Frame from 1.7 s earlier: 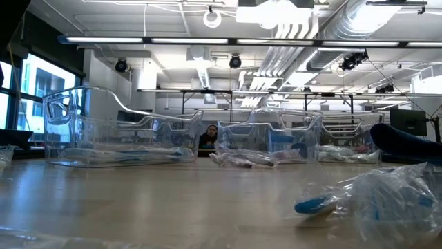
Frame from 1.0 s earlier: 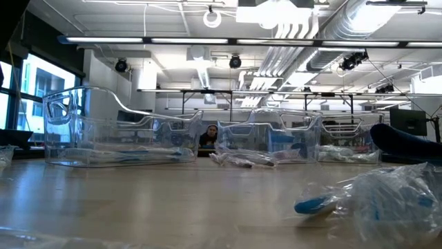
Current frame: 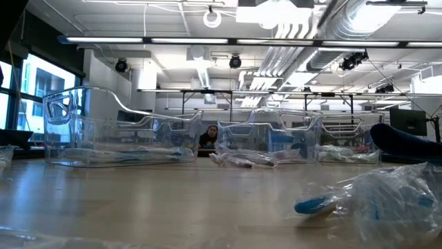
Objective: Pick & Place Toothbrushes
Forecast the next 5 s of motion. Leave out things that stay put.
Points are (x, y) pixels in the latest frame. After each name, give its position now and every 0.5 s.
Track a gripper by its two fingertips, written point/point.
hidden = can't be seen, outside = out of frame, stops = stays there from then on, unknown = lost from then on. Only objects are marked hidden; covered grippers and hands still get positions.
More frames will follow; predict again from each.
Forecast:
wrapped green and white toothbrush: hidden hidden (329, 104) (333, 115) (338, 129) (344, 144) stops
robot's right gripper: outside (334, 35)/(335, 35) (320, 78)/(321, 78) (317, 108)/(318, 108) (329, 110)/(334, 110) (328, 106)/(337, 105) (326, 82)/(327, 82) (325, 53)/(325, 53) (324, 34)/(324, 34) (320, 23)/(320, 24) (321, 3)/(321, 3)

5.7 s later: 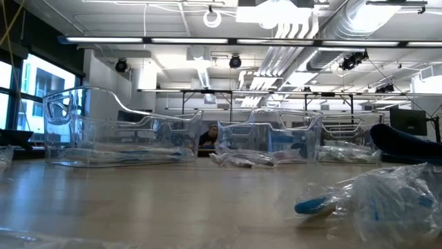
robot's right gripper: outside (387, 44)/(386, 44) outside outside outside outside outside outside (394, 119)/(394, 119) (376, 122)/(376, 122) (419, 130)/(399, 134)

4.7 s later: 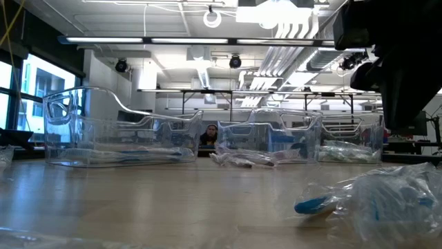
wrapped black and white toothbrush: (419, 188) (419, 188) (419, 188) (419, 188) (418, 186) (417, 183) (400, 177) (377, 168) (366, 144) (294, 66) (256, 52)
wrapped blue and white toothbrush: (398, 205) (398, 205) (398, 205) (398, 205) (390, 203) (377, 200) (333, 189) (271, 170) stops
wrapped blue and white toothbrush: (359, 199) (359, 199) (359, 199) (359, 199) (356, 198) (350, 197) (318, 187) (264, 165) stops
robot's right gripper: (393, 127)/(390, 128) (434, 138)/(409, 141) outside/(430, 154) outside/(426, 149) outside/(429, 167) outside/(441, 184) outside outside outside (347, 81)/(346, 82) (286, 67)/(286, 67)

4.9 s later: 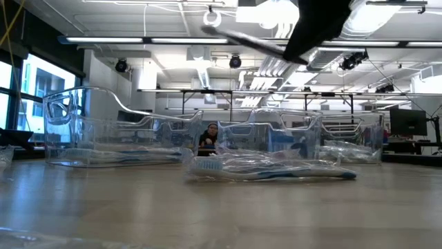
wrapped black and white toothbrush: (255, 45) (260, 82) (262, 95) (266, 123) (270, 138) (274, 149) stops
robot's right gripper: (287, 59)/(287, 60) (285, 87)/(285, 87) (284, 99)/(285, 99) (285, 126)/(286, 126) (285, 127)/(287, 127) (281, 115)/(286, 116) (277, 57)/(279, 60) (283, 25)/(283, 26) (272, 26)/(272, 26) (274, 23)/(274, 24) (283, 21)/(282, 21)

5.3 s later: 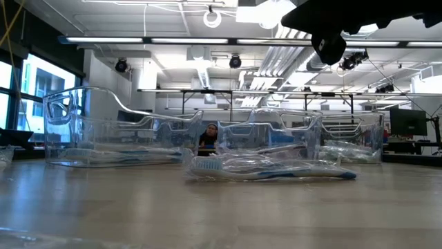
robot's right gripper: (282, 21)/(282, 21) (279, 8)/(279, 9) (277, 32)/(277, 32) (280, 41)/(280, 41) (282, 49)/(282, 49) (282, 49)/(282, 50) (283, 49)/(283, 49) (279, 36)/(279, 36) (284, 11)/(284, 11) (283, 19)/(283, 19) (295, 86)/(295, 86)

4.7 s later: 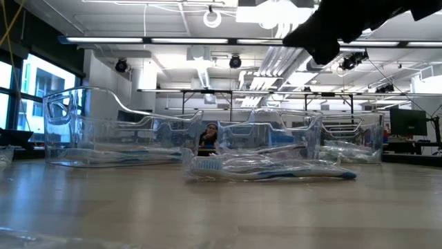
wrapped blue and white toothbrush: (271, 170) (271, 170) (271, 170) (271, 170) (271, 170) (271, 170) (272, 172) (272, 169) (267, 127) (261, 84) (256, 42)
robot's right gripper: (284, 43)/(284, 43) (303, 110)/(302, 110) (319, 137)/(319, 137) (312, 132)/(308, 135) (316, 126)/(308, 132) (317, 138)/(310, 141) (320, 181)/(312, 179) (320, 186)/(319, 186) (336, 176)/(335, 176) (317, 112)/(315, 113) (292, 60)/(291, 61)

